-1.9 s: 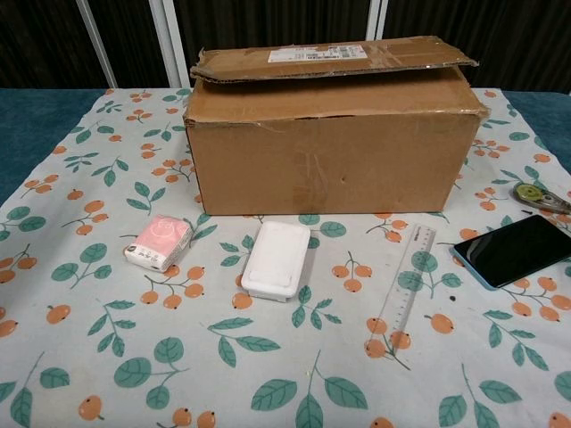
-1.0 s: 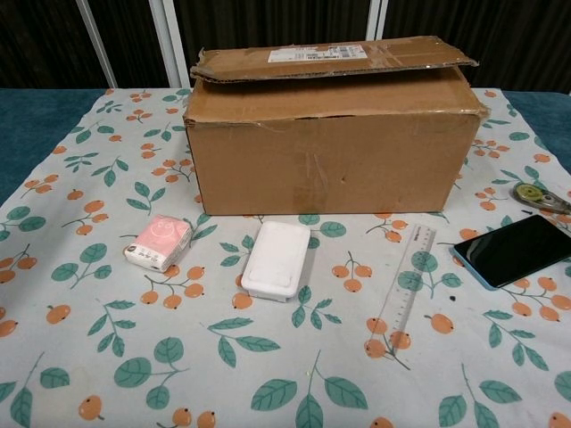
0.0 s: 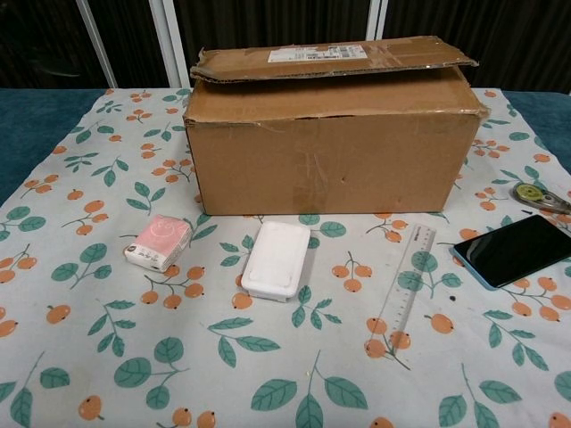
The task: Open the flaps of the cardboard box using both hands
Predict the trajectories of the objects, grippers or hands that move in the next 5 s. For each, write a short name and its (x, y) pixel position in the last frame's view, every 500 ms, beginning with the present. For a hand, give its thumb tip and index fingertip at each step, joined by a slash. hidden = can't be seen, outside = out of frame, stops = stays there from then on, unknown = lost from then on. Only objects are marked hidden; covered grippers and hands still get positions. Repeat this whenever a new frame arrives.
brown cardboard box: (332, 129) (332, 129) (332, 129) (332, 128) (331, 113) (330, 113) (331, 118) (332, 124) (333, 128) stops
left robot hand: outside outside (202, 85)/(192, 66) (223, 72)/(214, 55) (228, 7)/(218, 2) outside outside outside outside outside outside

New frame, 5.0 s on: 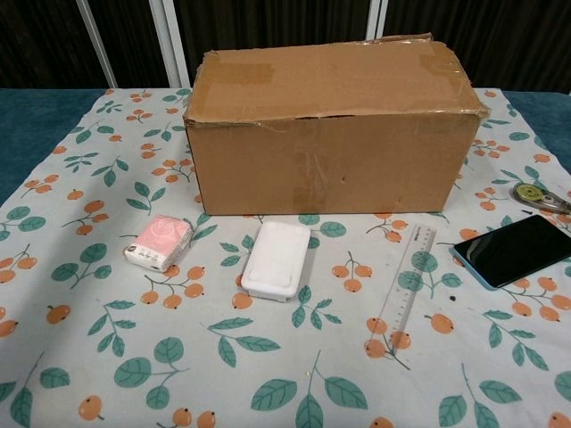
brown cardboard box: (333, 128) (333, 128) (333, 128) (333, 128) (333, 128) (333, 128) (333, 128) (333, 127) (332, 116) (332, 108) (332, 106)
right robot hand: outside outside outside outside outside (450, 47)/(427, 40) (445, 46)/(418, 41) (441, 42)/(413, 38) (439, 17)/(411, 15) outside outside

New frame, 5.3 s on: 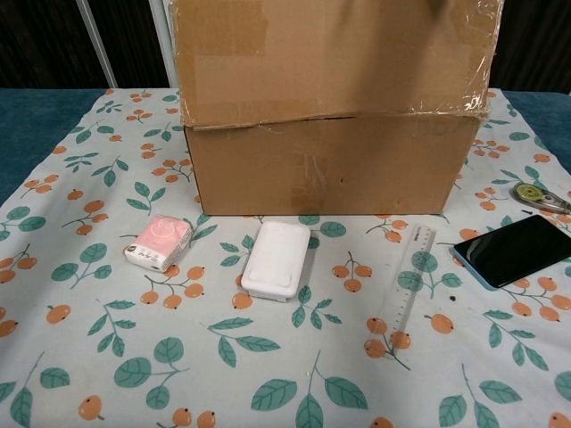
brown cardboard box: (333, 106) (334, 104) (335, 101) (336, 121) (337, 156) stops

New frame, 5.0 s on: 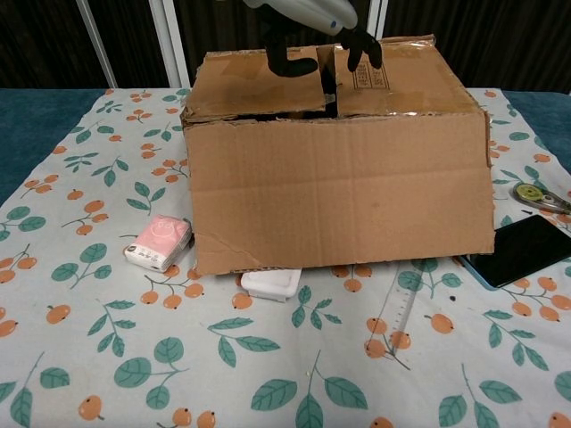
brown cardboard box: (337, 156) (337, 156) (337, 156) (319, 156) (316, 154) (312, 152) (305, 150) (312, 156) stops
left robot hand: (315, 65)/(352, 69) (336, 86)/(350, 95) (327, 72)/(327, 87) (308, 40)/(300, 57) outside outside outside outside outside outside outside

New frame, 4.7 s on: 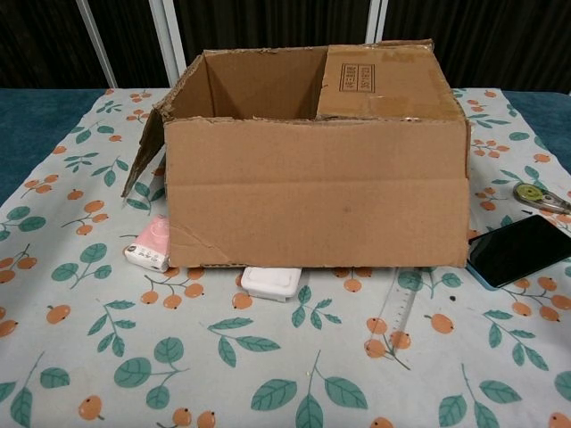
brown cardboard box: (313, 157) (313, 157) (313, 157) (313, 157) (313, 157) (313, 157) (314, 156) (315, 155) (325, 152) (364, 136) (370, 140)
right robot hand: outside (464, 17)/(437, 3) (382, 31)/(345, 27) (319, 59)/(295, 86) (321, 77)/(309, 107) (328, 78)/(322, 103) (340, 49)/(332, 75) (382, 14)/(373, 32) outside outside outside

